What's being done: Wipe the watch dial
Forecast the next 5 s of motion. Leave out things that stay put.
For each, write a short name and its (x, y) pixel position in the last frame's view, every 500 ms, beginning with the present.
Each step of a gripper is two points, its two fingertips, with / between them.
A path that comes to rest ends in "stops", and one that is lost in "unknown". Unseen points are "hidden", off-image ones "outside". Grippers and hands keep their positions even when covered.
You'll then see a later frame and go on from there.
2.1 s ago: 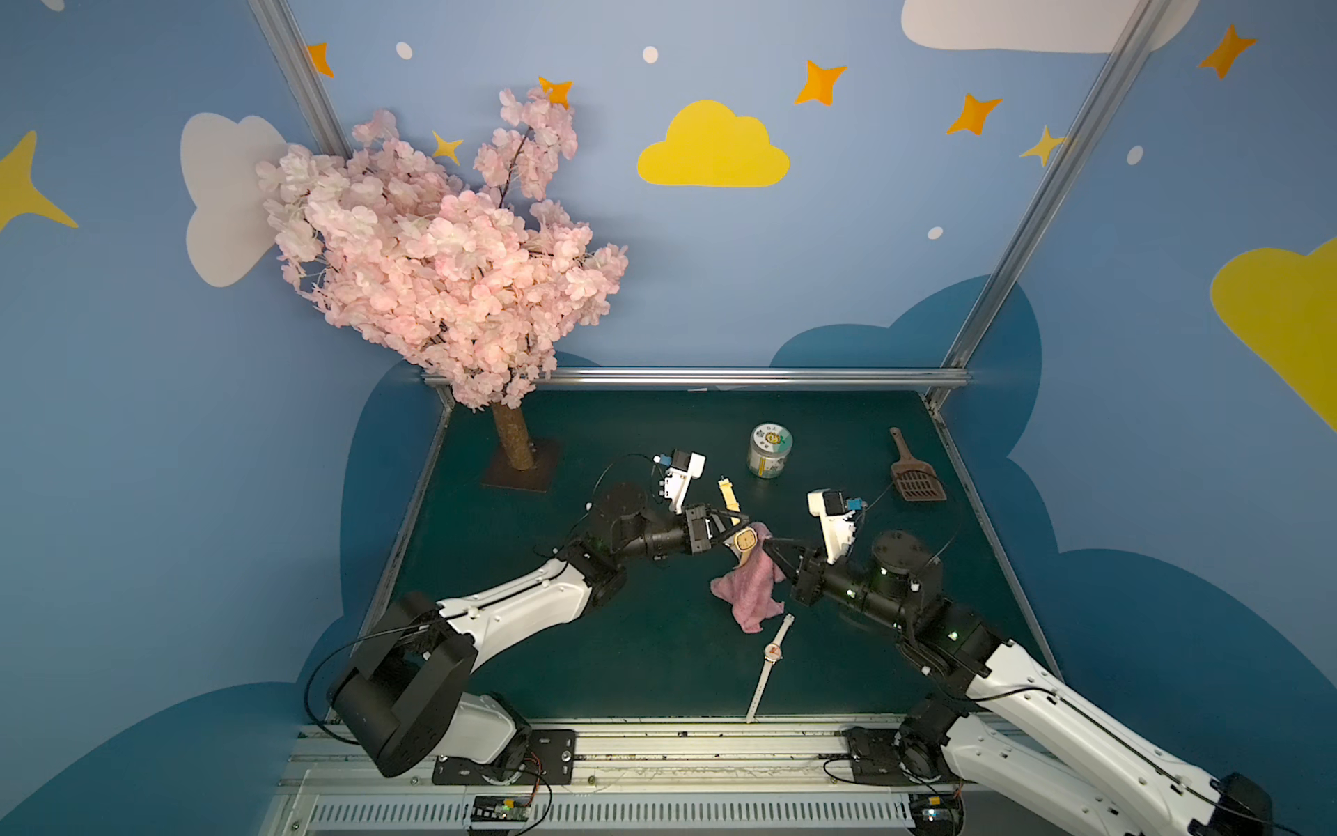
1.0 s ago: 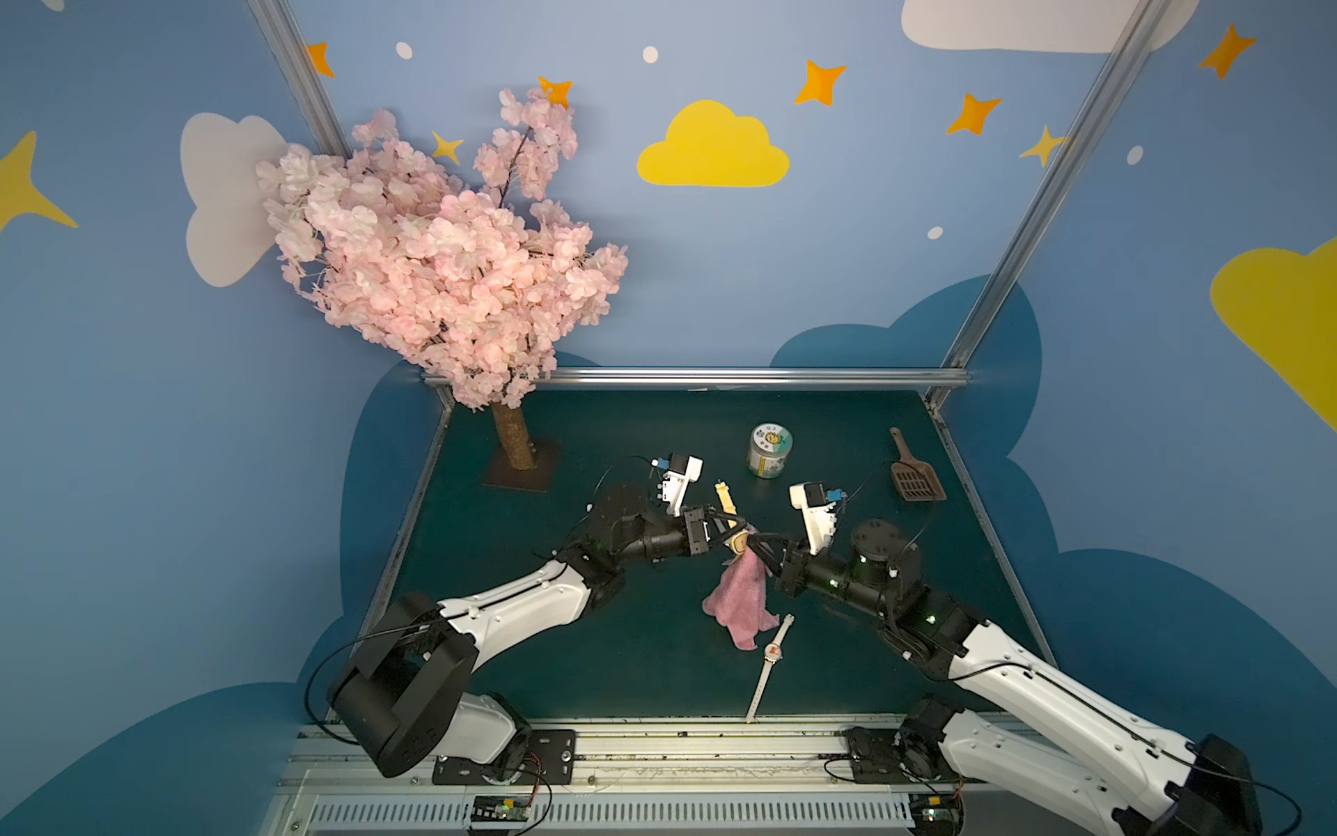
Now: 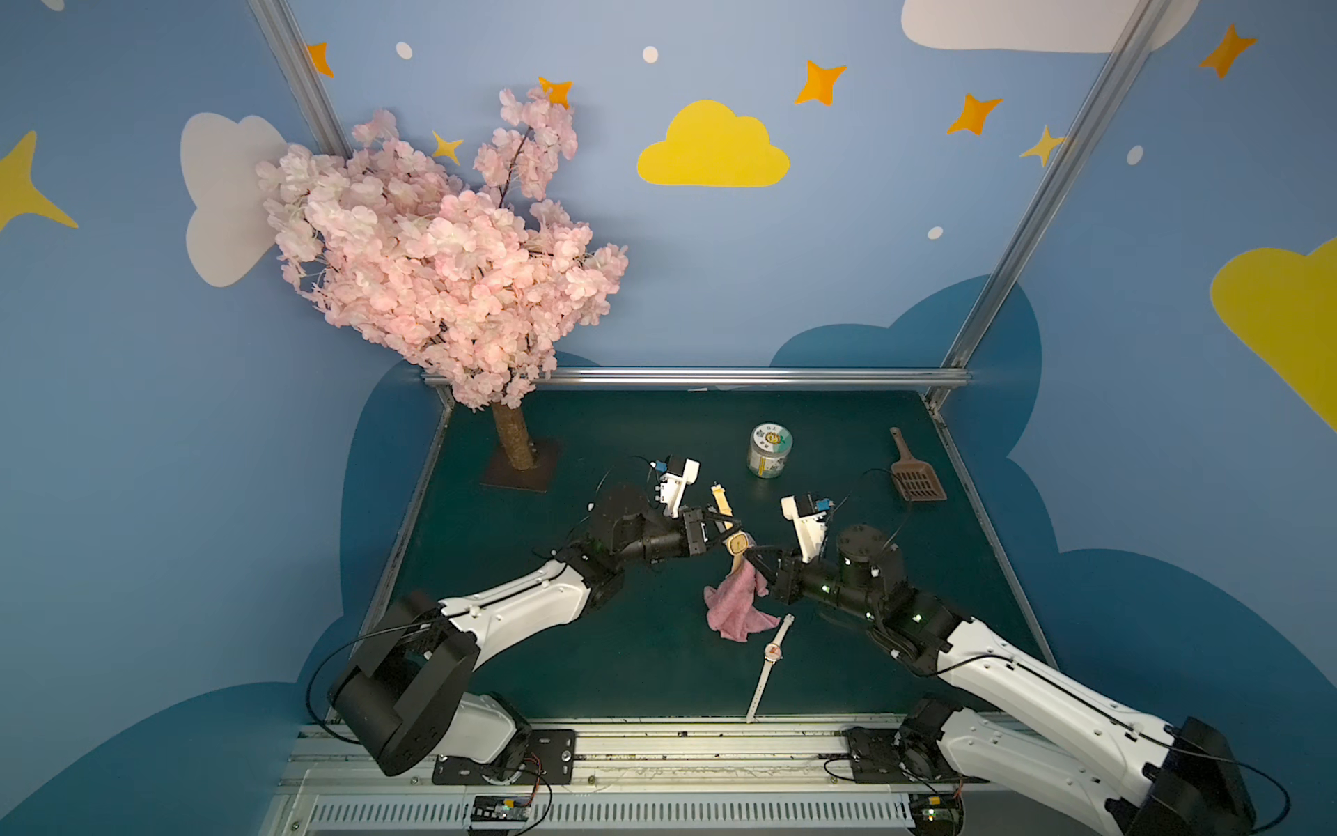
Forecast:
yellow watch: (737, 541) (742, 543) (741, 543) (740, 543) (738, 543) (734, 542) (735, 541) (737, 543) (745, 531) (758, 522) (773, 531)
pink cloth: (737, 604) (748, 585) (747, 594) (746, 602) (751, 589) (745, 590) (745, 593) (747, 595) (837, 541) (919, 501) (904, 538)
left gripper: (739, 522)/(737, 529) (746, 525)/(744, 531) (744, 525)/(742, 531) (742, 525)/(740, 531) (743, 526)/(741, 533) (740, 525)/(738, 531) (739, 525)/(737, 531) (741, 525)/(739, 531) (750, 514)/(748, 521) (764, 506)/(762, 514) (779, 512)/(777, 520)
right gripper: (748, 548)/(744, 554) (758, 535)/(754, 541) (755, 543)/(751, 549) (753, 550)/(748, 557) (752, 538)/(748, 545) (732, 540)/(728, 546) (740, 540)/(736, 546) (753, 542)/(749, 548) (840, 501)/(835, 507) (914, 478)/(908, 484) (895, 527)/(889, 534)

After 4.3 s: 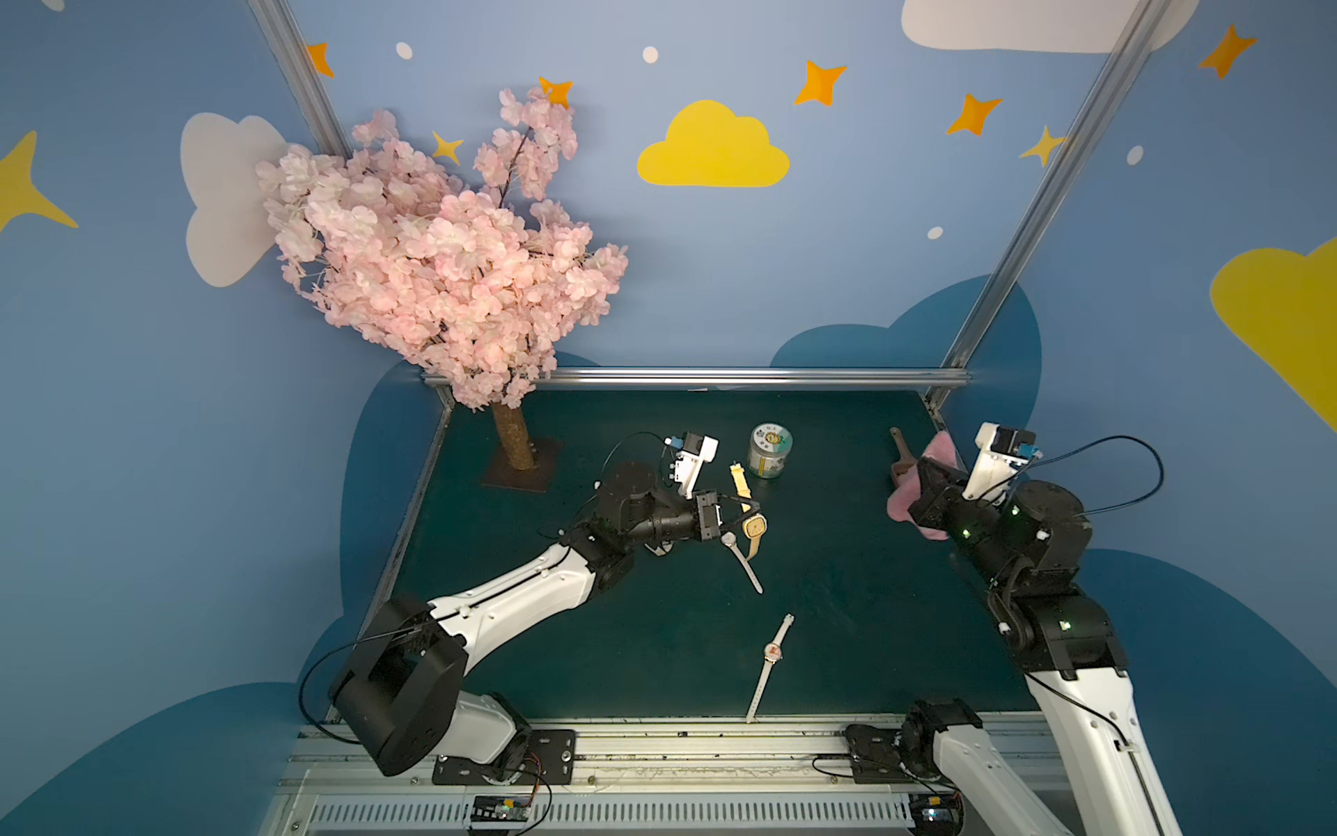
yellow watch: (752, 518) (767, 527) (783, 536) (783, 537) (764, 530) (752, 528) stops
pink cloth: (925, 487) (910, 523) (895, 559) (886, 581) (886, 581) (886, 582) (887, 586) (891, 587) stops
left gripper: (758, 504)/(756, 512) (773, 509)/(771, 518) (787, 515)/(785, 523) (784, 511)/(782, 520) (761, 501)/(759, 509) (750, 501)/(746, 509) (742, 488)/(731, 500) (735, 502)/(721, 518) (723, 540)/(714, 555) (719, 569)/(711, 584) (719, 578)/(710, 593)
right gripper: (921, 458)/(915, 464) (903, 508)/(897, 514) (884, 557)/(878, 564) (873, 589)/(867, 595) (873, 592)/(867, 598) (874, 595)/(867, 601) (877, 591)/(865, 597) (853, 589)/(838, 600) (809, 600)/(796, 617) (790, 609)/(781, 626) (778, 612)/(774, 622)

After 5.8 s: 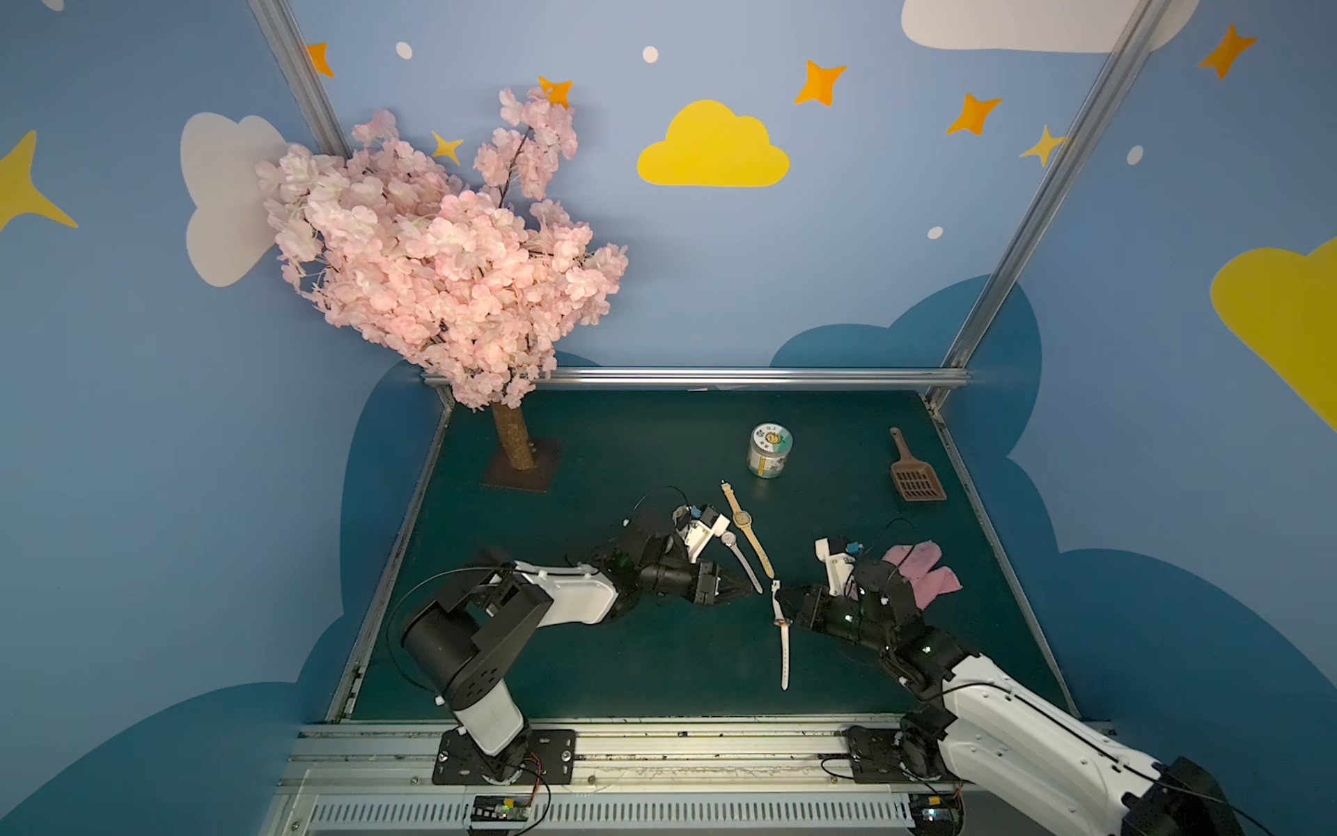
white watch with rose-gold dial: (783, 631) (780, 615) (782, 607) (787, 604) (788, 601) (789, 598) (790, 598) (788, 600) (759, 583) (737, 570) (734, 566)
left gripper: (754, 585)/(746, 600) (774, 581)/(767, 598) (788, 582)/(781, 598) (793, 591)/(788, 601) (795, 590)/(791, 598) (797, 586)/(793, 593) (798, 583)/(794, 591) (796, 587)/(792, 594) (763, 568)/(760, 574) (740, 554)/(738, 561) (742, 556)/(739, 562)
right gripper: (779, 591)/(777, 600) (778, 580)/(776, 588) (780, 572)/(778, 580) (783, 571)/(781, 579) (785, 568)/(782, 578) (787, 566)/(783, 576) (790, 562)/(783, 579) (794, 562)/(783, 583) (823, 586)/(811, 605) (845, 605)/(833, 622) (847, 611)/(838, 624)

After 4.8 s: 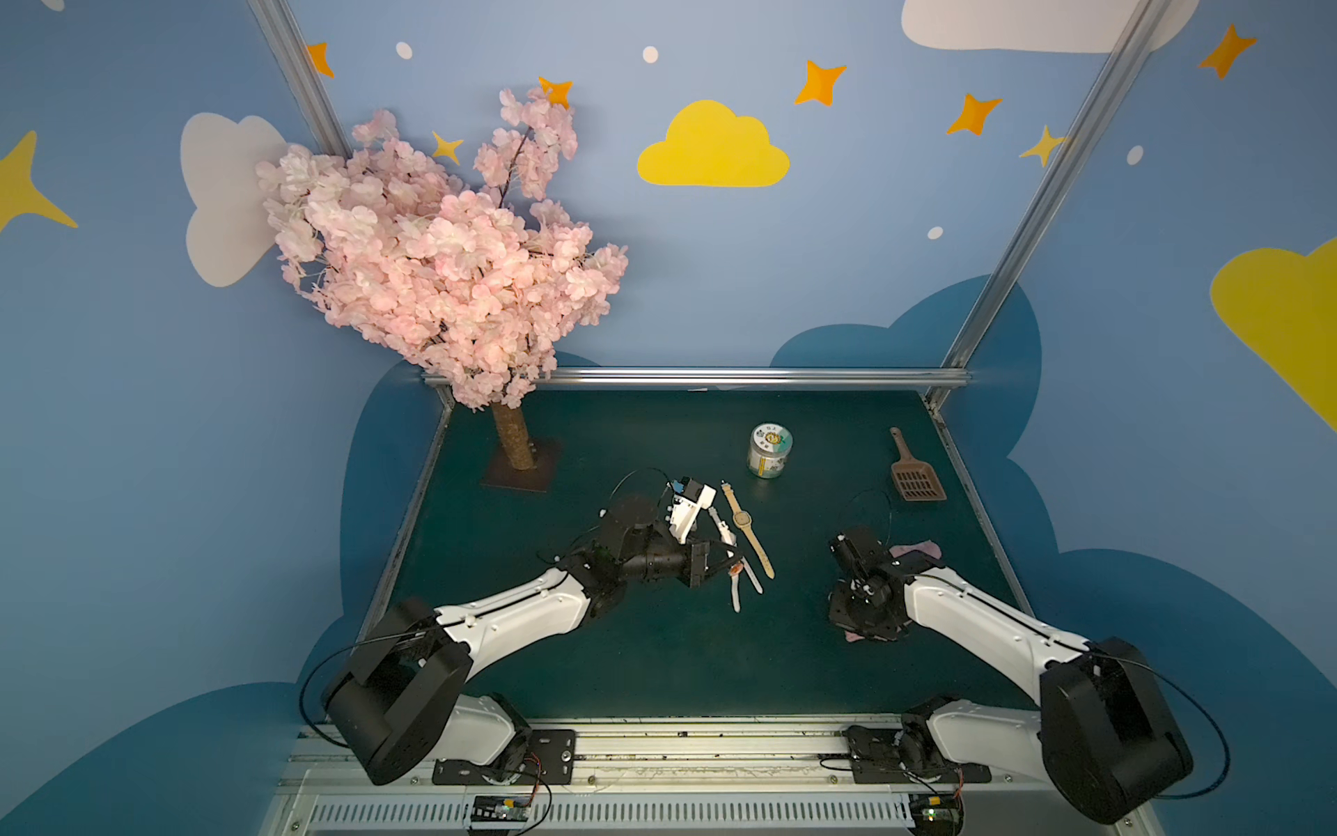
pink cloth: (894, 585) (890, 586) (866, 583) (822, 571) (777, 560) (760, 568) stops
white watch with rose-gold dial: (735, 568) (734, 563) (741, 557) (754, 543) (767, 529) stops
left gripper: (742, 556)/(739, 562) (742, 555)/(740, 561) (749, 548)/(746, 554) (761, 532)/(757, 539) (773, 516)/(769, 525) stops
right gripper: (848, 608)/(836, 625) (848, 610)/(841, 619) (843, 592)/(837, 600) (826, 556)/(821, 563) (808, 520)/(804, 527) (771, 525)/(767, 531) (766, 536)/(762, 542) (764, 546)/(760, 553) (765, 540)/(760, 547) stops

